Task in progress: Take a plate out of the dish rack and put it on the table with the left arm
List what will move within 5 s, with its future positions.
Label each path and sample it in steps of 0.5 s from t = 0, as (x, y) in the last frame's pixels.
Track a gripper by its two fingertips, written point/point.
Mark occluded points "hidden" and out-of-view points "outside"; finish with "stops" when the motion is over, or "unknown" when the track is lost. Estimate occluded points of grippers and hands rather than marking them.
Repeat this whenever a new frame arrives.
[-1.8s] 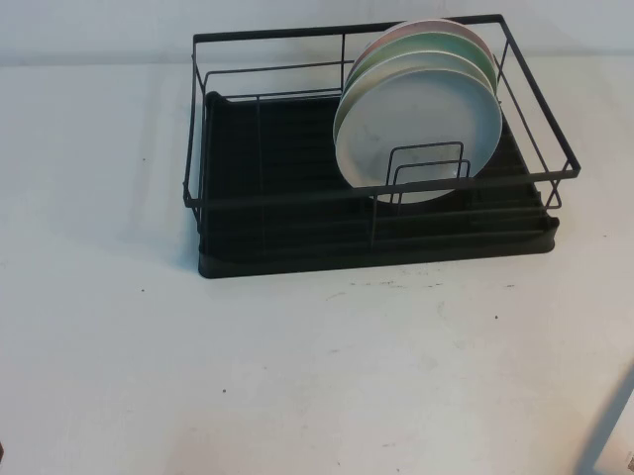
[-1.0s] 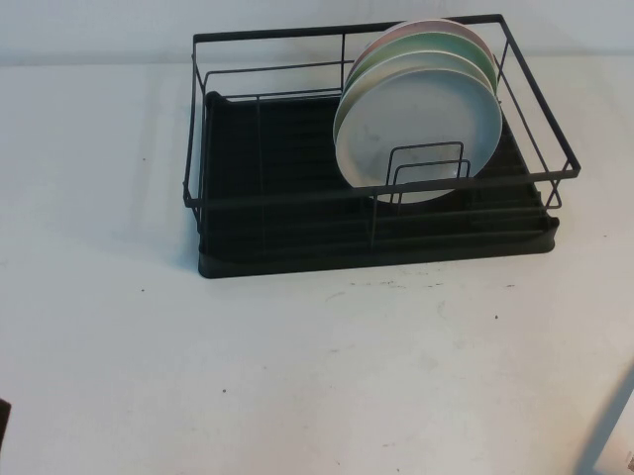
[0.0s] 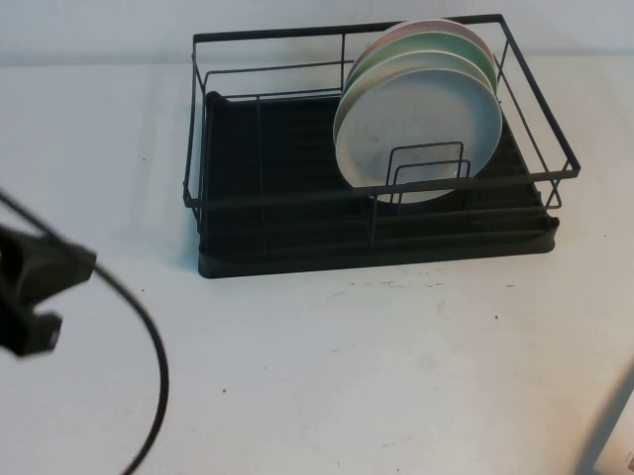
grey plate: (419, 136) (419, 136) (419, 136) (419, 136) (419, 136) (423, 133) hidden hidden (398, 314) (361, 358) (363, 364)
robot's left gripper: (81, 261)/(81, 261) (216, 125)/(217, 126) (335, 101)/(355, 136) (357, 79)/(380, 113) (368, 89)/(391, 120) (367, 105)/(371, 109) outside outside (311, 330)/(315, 331) (284, 338)/(295, 339) (257, 304)/(281, 309)

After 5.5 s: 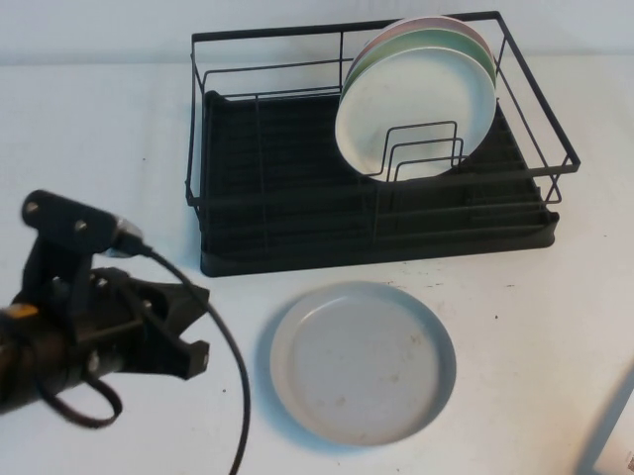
robot's left gripper: (201, 299)/(201, 299) (203, 323)/(204, 323) (169, 366)/(170, 366) (61, 410)/(61, 410) outside outside stops

